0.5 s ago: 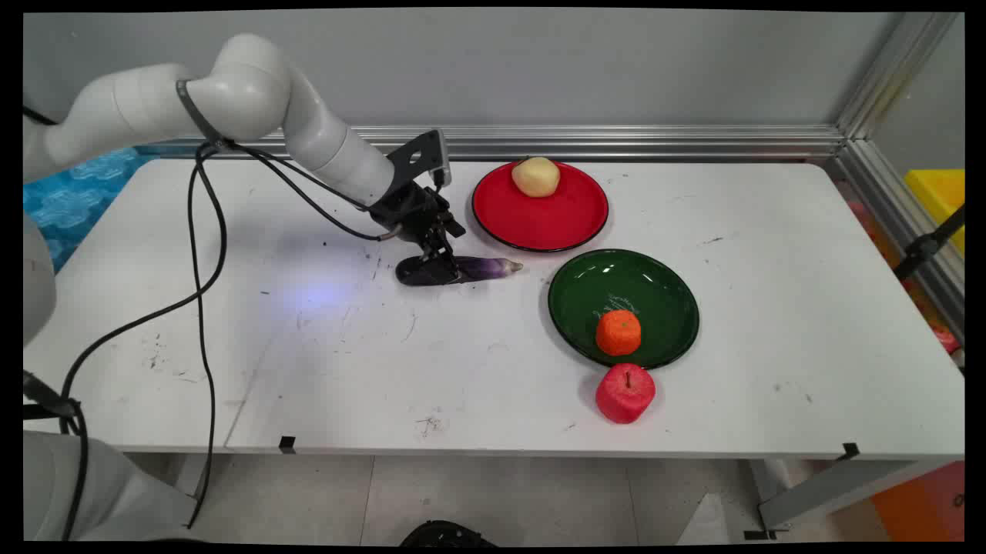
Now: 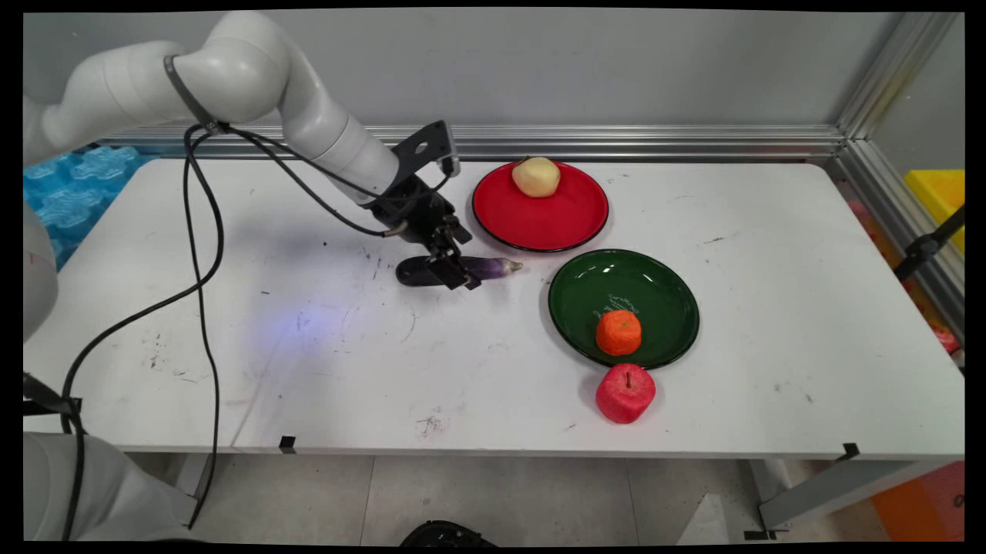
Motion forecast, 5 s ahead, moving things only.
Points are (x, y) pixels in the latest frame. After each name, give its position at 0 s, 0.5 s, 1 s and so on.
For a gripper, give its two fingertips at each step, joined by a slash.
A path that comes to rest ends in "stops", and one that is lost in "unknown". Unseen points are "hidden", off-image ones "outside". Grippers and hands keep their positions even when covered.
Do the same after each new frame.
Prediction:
orange fruit: (618, 332) (618, 332) (618, 332) (618, 332) (618, 332) (621, 330) (627, 325) (598, 302) (569, 280) (523, 281) (477, 281)
black robot gripper: (476, 285)/(473, 249) (520, 295)/(519, 258) (564, 306)/(565, 266) (589, 321)/(592, 284) (614, 336)/(618, 301) (628, 339)/(629, 308) (635, 334)/(630, 309) (605, 311)/(601, 286) (575, 288)/(572, 263) (528, 288)/(528, 264) (482, 289)/(484, 264)

